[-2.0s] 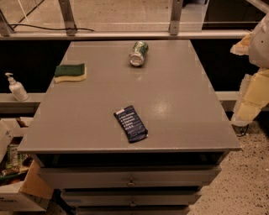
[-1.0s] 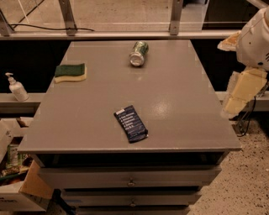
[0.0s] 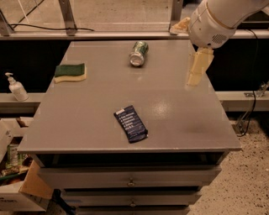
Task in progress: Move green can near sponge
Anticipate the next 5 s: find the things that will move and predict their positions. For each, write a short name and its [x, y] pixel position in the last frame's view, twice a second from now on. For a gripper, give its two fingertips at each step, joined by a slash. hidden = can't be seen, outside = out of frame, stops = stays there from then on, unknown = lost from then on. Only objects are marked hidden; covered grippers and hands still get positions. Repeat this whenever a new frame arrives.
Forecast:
robot gripper: [170, 31]/[190, 87] [170, 30]/[189, 88] [162, 23]/[182, 80] [149, 13]/[171, 69] [142, 9]/[167, 62] [137, 9]/[166, 59] [133, 13]/[167, 60] [127, 20]/[166, 57] [124, 26]/[166, 54] [125, 32]/[166, 53] [126, 39]/[164, 57]

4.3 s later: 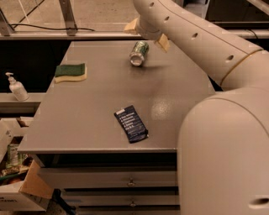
green can: [139, 53] [139, 53] [139, 53] [139, 53] [138, 52] [136, 50] [132, 49] [130, 50] [123, 53] [108, 61] [99, 68]
robot gripper: [124, 30]/[166, 52] [126, 37]/[165, 56] [127, 43]/[163, 59] [128, 48]/[160, 61] [128, 49]/[152, 59] [125, 48]/[145, 58] [120, 47]/[141, 58] [117, 48]/[139, 59] [111, 52]/[133, 63] [94, 60]/[118, 69] [84, 68]/[109, 75]

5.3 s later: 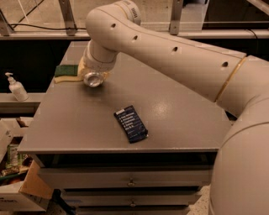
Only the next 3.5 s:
green and yellow sponge: [70, 73] [68, 73] [67, 73] [65, 73] stops
robot gripper: [80, 74]/[105, 79] [79, 76]/[104, 79] [78, 78]/[103, 80] [75, 78]/[105, 81] [67, 77]/[112, 81] [63, 71]/[118, 77] [70, 51]/[127, 64] [82, 30]/[138, 54]

